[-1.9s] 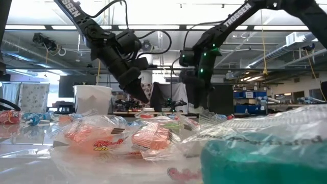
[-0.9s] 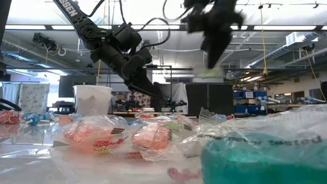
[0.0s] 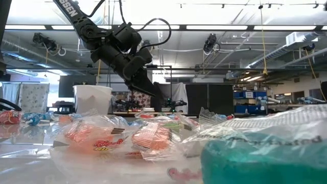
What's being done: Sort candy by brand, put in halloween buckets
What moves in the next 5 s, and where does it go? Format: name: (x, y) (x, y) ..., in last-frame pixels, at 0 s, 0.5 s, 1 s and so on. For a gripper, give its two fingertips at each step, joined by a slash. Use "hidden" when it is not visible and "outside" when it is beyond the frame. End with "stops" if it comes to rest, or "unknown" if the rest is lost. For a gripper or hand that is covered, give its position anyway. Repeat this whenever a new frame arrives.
pale green wrapped candy: hidden hidden hidden hidden hidden hidden (157, 93) (159, 81) (161, 73) (167, 71) (182, 80)
robot's left gripper: (157, 96)/(158, 94) (156, 96)/(157, 94) (154, 97)/(156, 96) (138, 109)/(142, 109) (139, 110)/(143, 110) (139, 119)/(141, 119) (149, 101)/(149, 101) (155, 81)/(155, 81) (157, 77)/(157, 77) (162, 69)/(162, 69) (156, 77)/(156, 76)
robot's right gripper: outside outside (299, 51)/(295, 53) (224, 33)/(225, 34) (215, 57)/(216, 58) (209, 53)/(210, 55) (193, 83)/(195, 83) (166, 74)/(167, 76) (167, 67)/(168, 69) (166, 66)/(169, 69) (187, 76)/(187, 76)

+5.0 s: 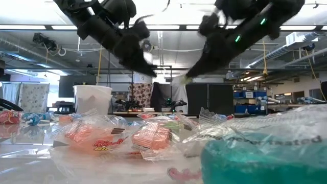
pale green wrapped candy: (182, 80) (245, 56) hidden hidden hidden hidden hidden hidden hidden hidden hidden
red wrapped candy: (147, 117) (147, 117) (147, 117) (147, 117) (148, 117) (149, 117) (162, 105) (178, 77) (181, 78) (192, 77) (255, 41)
robot's left gripper: (156, 77)/(156, 76) (147, 79)/(150, 80) (149, 78)/(151, 79) (145, 84)/(148, 85) (144, 105)/(147, 107) (143, 118)/(144, 119) (158, 107)/(158, 107) (175, 79)/(175, 79) (178, 73)/(178, 73) (175, 76)/(175, 76) (167, 84)/(169, 85)
robot's right gripper: (187, 76)/(187, 76) (264, 42)/(264, 43) outside outside outside/(279, 1) (272, 12)/(266, 21) (213, 59)/(214, 63) (182, 61)/(185, 67) (182, 72)/(184, 74) (188, 79)/(188, 79) (237, 34)/(237, 34)

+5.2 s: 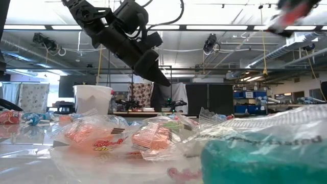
red wrapped candy: (181, 120) (181, 120) (181, 120) (181, 120) (189, 101) (199, 77) (210, 61) (222, 58) (235, 56) (287, 28) hidden
robot's left gripper: (167, 84)/(169, 85) (172, 79)/(175, 79) (178, 75)/(181, 74) (181, 108)/(186, 110) (176, 117)/(178, 119) (188, 100)/(188, 100) (206, 46)/(206, 45) (208, 42)/(208, 42) (200, 69)/(200, 63) (169, 101)/(173, 99) (167, 100)/(170, 100)
robot's right gripper: (292, 9)/(291, 10) outside outside (278, 18)/(274, 24) (276, 52)/(274, 54) (237, 61)/(236, 62) (221, 47)/(216, 46) (210, 53)/(206, 51) (238, 55)/(237, 55) outside outside

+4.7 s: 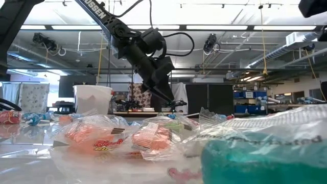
pale green wrapped candy: hidden hidden hidden hidden hidden (179, 108) (213, 74) (216, 73) (218, 74) (307, 19) hidden
robot's left gripper: (170, 100)/(173, 99) (167, 100)/(170, 99) (170, 92)/(178, 92) (170, 107)/(176, 108) (165, 118)/(168, 119) (173, 108)/(174, 108) (205, 81)/(206, 81) (210, 79)/(210, 79) (203, 83)/(204, 82) (186, 90)/(185, 87) (178, 80)/(176, 77)
robot's right gripper: outside outside outside outside outside (261, 32)/(259, 36) (236, 64)/(235, 60) (225, 72)/(223, 66) (226, 70)/(225, 70) (316, 6)/(315, 6) outside

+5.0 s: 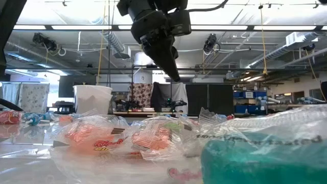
red wrapped candy: (158, 124) (158, 124) (158, 124) (159, 123) (166, 115) (197, 74) (207, 69) (246, 62) (318, 26) hidden hidden
robot's left gripper: (178, 80)/(176, 77) (166, 74)/(166, 70) (166, 77)/(170, 74) (149, 125)/(152, 125) (156, 125)/(156, 125) (195, 68)/(195, 68) (194, 71)/(195, 71) (195, 76)/(197, 74) (195, 77)/(196, 75) (185, 87)/(183, 84) (169, 113)/(158, 109)
robot's right gripper: outside outside outside/(291, 7) outside (235, 30)/(234, 35) (212, 56)/(211, 62) (208, 63)/(207, 65) (241, 52)/(241, 53) outside outside outside

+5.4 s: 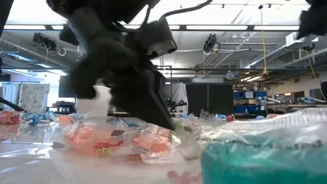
green wrapped candy: (177, 127) (192, 106) (207, 85) (222, 64) (217, 66) (221, 57) (222, 53) (250, 51) (318, 52) hidden hidden
robot's left gripper: (174, 129)/(171, 131) (209, 88)/(210, 88) (219, 63)/(220, 63) (218, 65)/(218, 66) (212, 66)/(213, 66) (216, 59)/(216, 60) (218, 47)/(219, 47) (211, 71)/(214, 72) (205, 75)/(207, 74) (207, 63)/(208, 61) (194, 70)/(191, 67)
robot's right gripper: (304, 31)/(300, 40) (238, 40)/(237, 47) (227, 47)/(229, 56) (225, 42)/(226, 51) (223, 48)/(224, 54) (222, 48)/(222, 54) (226, 48)/(226, 48) (248, 40)/(248, 41) outside outside outside

